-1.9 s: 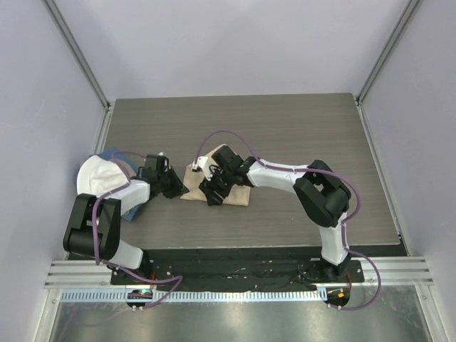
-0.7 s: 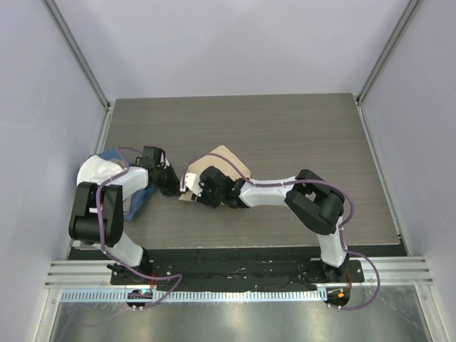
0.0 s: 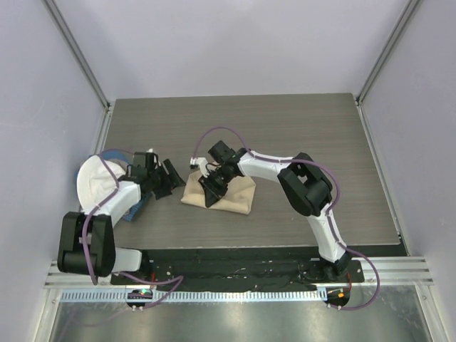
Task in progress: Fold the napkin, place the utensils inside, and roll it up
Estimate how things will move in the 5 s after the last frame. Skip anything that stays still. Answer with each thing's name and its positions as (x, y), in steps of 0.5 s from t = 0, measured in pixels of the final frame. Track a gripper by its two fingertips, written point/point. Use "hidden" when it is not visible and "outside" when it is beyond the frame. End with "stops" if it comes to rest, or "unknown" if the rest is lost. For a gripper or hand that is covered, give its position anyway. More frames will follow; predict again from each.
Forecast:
robot's left gripper: (172, 192)/(184, 183) (178, 191)/(188, 185) (188, 188)/(193, 185) (189, 192)/(194, 189) (188, 194)/(193, 192) (192, 193)/(192, 193) stops
robot's right gripper: (207, 206)/(208, 205) (208, 208)/(209, 208) (209, 207)/(210, 207) (209, 206)/(210, 207) (210, 206)/(210, 207) (209, 204)/(212, 205) (218, 195)/(226, 188) (220, 205)/(228, 191) (225, 209)/(232, 194) (229, 211)/(236, 199) (226, 210)/(234, 195)

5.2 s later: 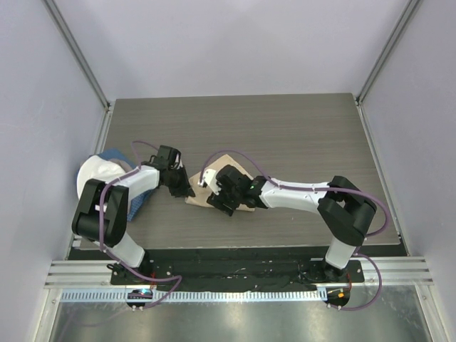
robot's left gripper: (194, 195)/(194, 195) (194, 195)/(194, 195) (194, 195)/(195, 194) (176, 186)/(191, 180) (181, 198)/(194, 192) (187, 195)/(194, 191) (194, 193)/(194, 193) (194, 192)/(194, 192) (194, 194)/(194, 194) stops
robot's right gripper: (222, 208)/(229, 193) (213, 209)/(218, 194) (214, 204)/(216, 198) (216, 209)/(217, 206) (216, 207)/(218, 206) (217, 206)/(218, 206) (217, 204)/(219, 204) (221, 197)/(229, 187) (238, 210)/(248, 197) (238, 215)/(247, 204) (229, 205)/(239, 192)

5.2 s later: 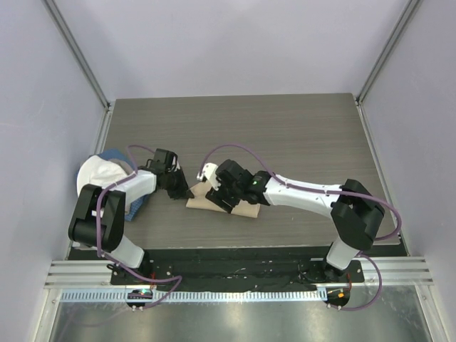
robot's left gripper: (193, 196)/(193, 196) (193, 197)/(193, 197) (189, 195)/(195, 192) (180, 188)/(192, 183) (188, 186)/(197, 183) (197, 188)/(198, 188) (200, 189)/(200, 189) (200, 188)/(200, 188) (200, 189)/(200, 189) (200, 189)/(200, 189) (189, 182)/(199, 177)
robot's right gripper: (221, 205)/(229, 190) (215, 212)/(221, 198) (218, 207)/(220, 202) (219, 208)/(221, 206) (221, 206)/(222, 205) (221, 205)/(223, 205) (222, 194)/(229, 190) (214, 203)/(221, 188) (217, 201)/(224, 185) (221, 205)/(227, 190) (223, 201)/(226, 196)

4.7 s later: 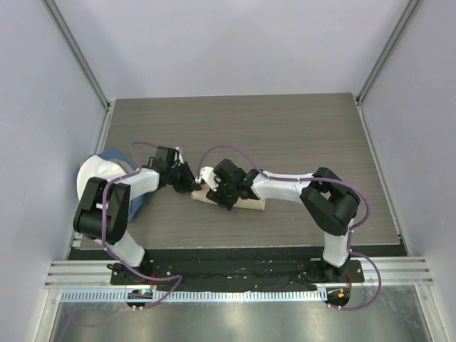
beige cloth napkin: (229, 193) (228, 194) (227, 195) (227, 196) (227, 196) (227, 196) (226, 197) (223, 198) (223, 204) stops
robot's left gripper: (199, 189)/(201, 187) (187, 181)/(198, 176) (191, 185)/(199, 181) (197, 188)/(197, 188) (198, 189)/(198, 189) (199, 190)/(199, 190) (199, 190)/(199, 190) (184, 186)/(197, 180) (183, 190)/(195, 185) (190, 192)/(197, 188) (197, 190)/(197, 190)
robot's right gripper: (222, 205)/(226, 194) (222, 200)/(225, 196) (219, 203)/(221, 200) (218, 203)/(221, 199) (214, 199)/(221, 185) (219, 204)/(225, 188) (222, 207)/(226, 195) (219, 204)/(222, 200) (218, 209)/(221, 208) (219, 208)/(222, 209) (219, 204)/(224, 205)

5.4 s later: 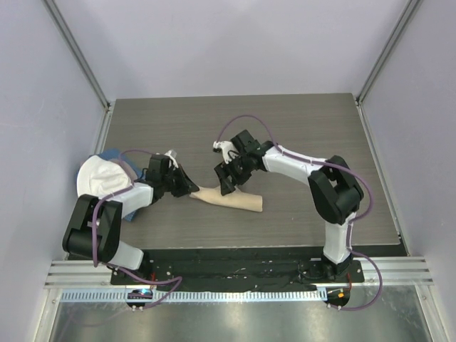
robot's left gripper: (198, 188)/(198, 188) (199, 191)/(199, 191) (199, 192)/(199, 191) (192, 192)/(202, 186) (187, 192)/(198, 187) (192, 190)/(198, 187) (198, 192)/(198, 192) (198, 190)/(198, 190) (198, 190)/(198, 190) (199, 189)/(199, 189) (192, 187)/(202, 181)
robot's right gripper: (222, 194)/(232, 185) (219, 208)/(227, 191) (223, 207)/(229, 190) (222, 202)/(225, 197) (219, 209)/(222, 209) (221, 210)/(223, 211) (220, 207)/(224, 209) (224, 194)/(236, 183) (225, 202)/(234, 184) (224, 206)/(231, 189) (225, 199)/(228, 195)

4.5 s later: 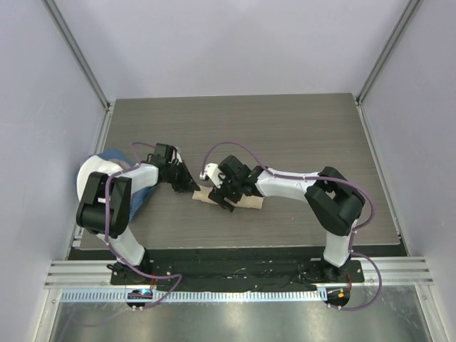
beige cloth napkin: (228, 198) (228, 195) (228, 201) (229, 202) (229, 199) (230, 196) (230, 196) (230, 196) (230, 195) (230, 192) (240, 183)
robot's left gripper: (199, 189)/(199, 189) (192, 188)/(202, 182) (187, 189)/(199, 183) (193, 188)/(201, 182) (199, 187)/(199, 187) (200, 187)/(200, 187) (201, 187)/(201, 187) (201, 186)/(201, 186) (202, 183)/(202, 183) (203, 180)/(203, 180) (188, 160)/(201, 151)
robot's right gripper: (224, 206)/(231, 189) (225, 199)/(228, 194) (224, 205)/(226, 205) (224, 205)/(227, 206) (223, 203)/(229, 204) (226, 193)/(239, 181) (224, 198)/(234, 179) (224, 202)/(233, 183) (225, 206)/(234, 187) (228, 199)/(233, 188) (231, 189)/(238, 183)

